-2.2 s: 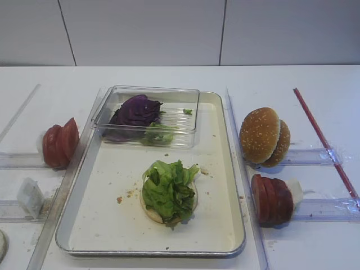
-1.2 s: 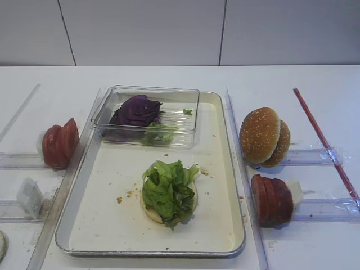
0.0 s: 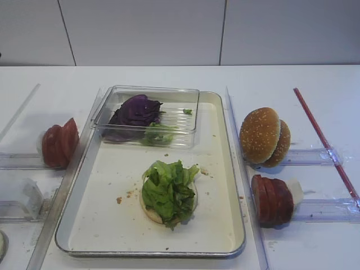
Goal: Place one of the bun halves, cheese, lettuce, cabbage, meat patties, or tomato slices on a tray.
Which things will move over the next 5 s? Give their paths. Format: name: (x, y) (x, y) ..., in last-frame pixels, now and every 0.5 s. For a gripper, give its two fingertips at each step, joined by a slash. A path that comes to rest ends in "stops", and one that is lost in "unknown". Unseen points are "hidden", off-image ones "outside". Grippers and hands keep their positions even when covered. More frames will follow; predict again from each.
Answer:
red tomato slice: (70, 139) (70, 139) (70, 139) (70, 139) (70, 140) (74, 127) (110, 116) (139, 149) (163, 176) (168, 182) (170, 184)
robot's left gripper: outside (0, 108)/(24, 108) (61, 112)/(82, 113) (68, 129)/(87, 130) (71, 129)/(76, 130) (72, 115)/(76, 115) (104, 91)/(108, 90) (139, 139)/(144, 138) (161, 152)/(166, 151) (171, 162)/(175, 161) (164, 174)/(168, 174)

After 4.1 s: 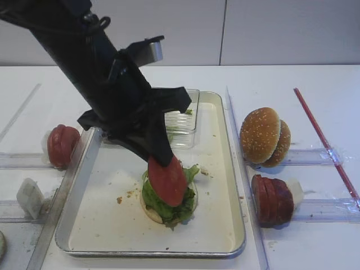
red tomato slice: (167, 179) (169, 182) (170, 185) (172, 187) (170, 187) stops
robot's left gripper: (162, 159)/(167, 159) (169, 162)/(173, 161) (163, 176)/(167, 176) (161, 178)/(165, 178) (145, 183)/(163, 182) (122, 141)/(142, 142) (103, 127)/(123, 128) (21, 86)/(43, 85) outside/(17, 94) outside outside

